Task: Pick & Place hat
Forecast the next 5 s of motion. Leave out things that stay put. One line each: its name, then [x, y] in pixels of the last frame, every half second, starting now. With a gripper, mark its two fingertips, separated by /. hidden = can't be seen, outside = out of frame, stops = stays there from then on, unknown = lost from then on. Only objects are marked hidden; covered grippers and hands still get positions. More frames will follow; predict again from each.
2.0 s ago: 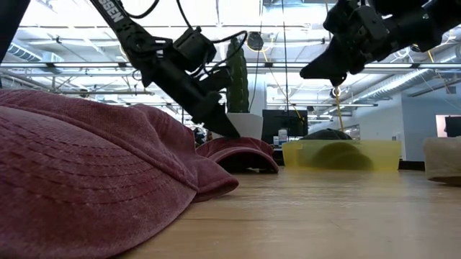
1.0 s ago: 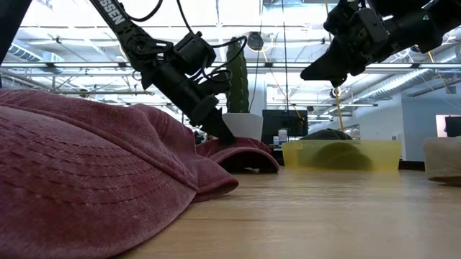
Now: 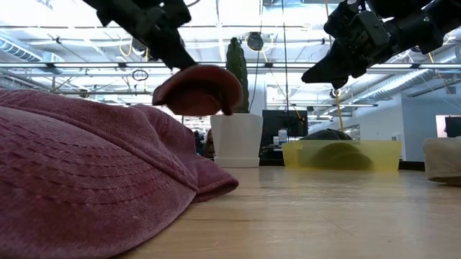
maroon baseball cap: [198, 90] [161, 93] [144, 101] [142, 114] [143, 119] stops
robot's left gripper: [200, 70]/[200, 70] [170, 78]/[170, 78] [154, 88]/[154, 88] [150, 100]/[150, 100] [146, 103]/[147, 104] [149, 100]/[152, 100] [179, 77]/[180, 77] [178, 70]/[184, 72] [173, 93]/[180, 109] [168, 94]/[176, 108] [165, 104]/[169, 112]
robot's right gripper: [304, 80]/[304, 80] [305, 85]/[305, 85] [301, 79]/[301, 79] [301, 79]/[301, 79] [301, 79]/[301, 79] [301, 79]/[301, 79] [301, 79]/[301, 79] [301, 79]/[301, 79] [295, 52]/[295, 52] [293, 42]/[293, 42] [294, 49]/[294, 49]

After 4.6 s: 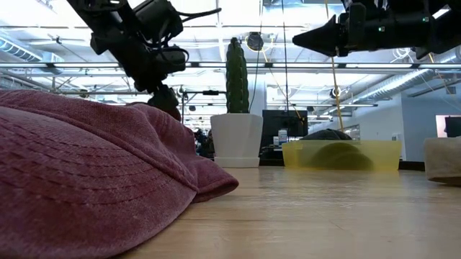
maroon baseball cap: [143, 119] [142, 121] [141, 123] hidden hidden hidden hidden hidden [142, 127] [144, 110] [137, 121]
robot's left gripper: [168, 96]/[174, 108] [166, 105]/[169, 111] [162, 93]/[163, 96] [153, 85]/[153, 86] [157, 99]/[158, 101] [153, 113]/[155, 128] [151, 118]/[152, 127] [150, 117]/[150, 118] [149, 111]/[149, 111] [149, 85]/[150, 86] [138, 103]/[139, 104]
robot's right gripper: [293, 42]/[293, 42] [294, 49]/[294, 49] [294, 49]/[294, 49] [294, 52]/[294, 52] [294, 55]/[294, 55] stops

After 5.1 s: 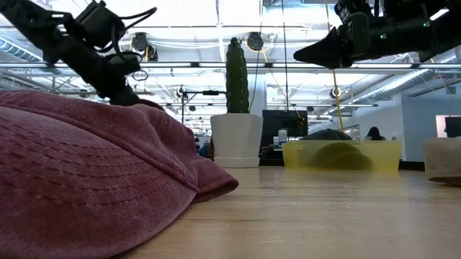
robot's left gripper: [138, 106]/[138, 106] [127, 112]/[129, 113] [123, 119]/[124, 120] [125, 117]/[128, 121] [127, 116]/[131, 121] [137, 104]/[141, 107] [139, 97]/[144, 99] [129, 115]/[134, 117] [132, 118]/[137, 120] [130, 120]/[135, 122] [151, 70]/[155, 69]

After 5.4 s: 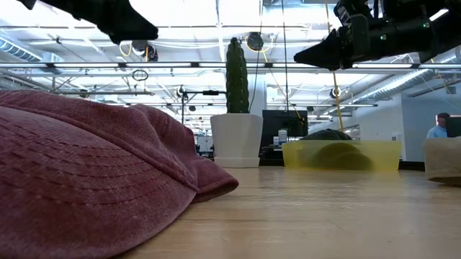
maroon baseball cap: [90, 171] [90, 171] [90, 171] [90, 171] [90, 171] [91, 172] [94, 173] [102, 172] [130, 167] [157, 162] [177, 150]
robot's left gripper: [161, 36]/[161, 32] [159, 25]/[155, 17] [164, 39]/[157, 29] outside [39, 11]/outside [60, 116]/outside [81, 118]/[13, 87] [65, 141]/[20, 130] [68, 147]/[53, 145] [137, 152]/[136, 152] [168, 149]/[167, 150]
robot's right gripper: [295, 60]/[295, 60] [294, 48]/[294, 48] [292, 41]/[292, 41] [294, 28]/[294, 28] [299, 22]/[299, 22] [299, 27]/[299, 27] [299, 31]/[299, 31] [298, 34]/[298, 35] stops

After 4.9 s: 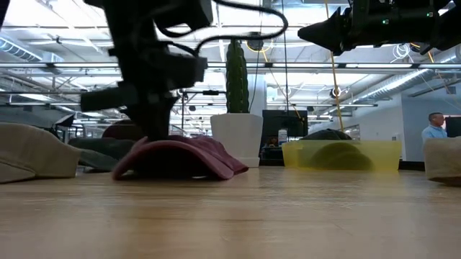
maroon baseball cap: [179, 158] [166, 118] [152, 78] [140, 72] [130, 87] [138, 94] [134, 117] [134, 122] stops
robot's left gripper: [164, 150]/[164, 150] [170, 144]/[169, 145] [155, 67]/[155, 67] [128, 53]/[128, 53] [121, 77]/[121, 77] [123, 86]/[122, 86] [128, 109]/[128, 109] [134, 102]/[131, 101] [152, 83]/[148, 79] [155, 72]/[152, 75] [135, 89]/[131, 100]
robot's right gripper: [298, 35]/[298, 35] [298, 38]/[298, 38] [298, 38]/[298, 38] [299, 39]/[299, 39] [299, 48]/[299, 48] [300, 54]/[300, 54] [302, 65]/[302, 65] [302, 65]/[302, 65] [302, 65]/[302, 65] [302, 60]/[302, 60] [305, 52]/[305, 52]

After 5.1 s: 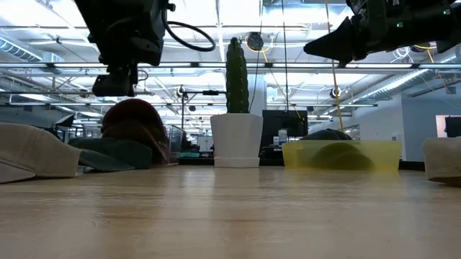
maroon baseball cap: [134, 124] [134, 123] [133, 122] [130, 117] [131, 118] [132, 119] [133, 120] [128, 132] [127, 128] stops
robot's left gripper: [136, 85]/[133, 97] [136, 94]/[134, 105] [133, 95]/[133, 104] [131, 97]/[131, 98] [128, 75]/[128, 75] [129, 82]/[128, 83] [136, 103]/[136, 103] [126, 120]/[125, 121] [137, 106]/[136, 111] [141, 88]/[140, 94] [142, 97]/[144, 102]

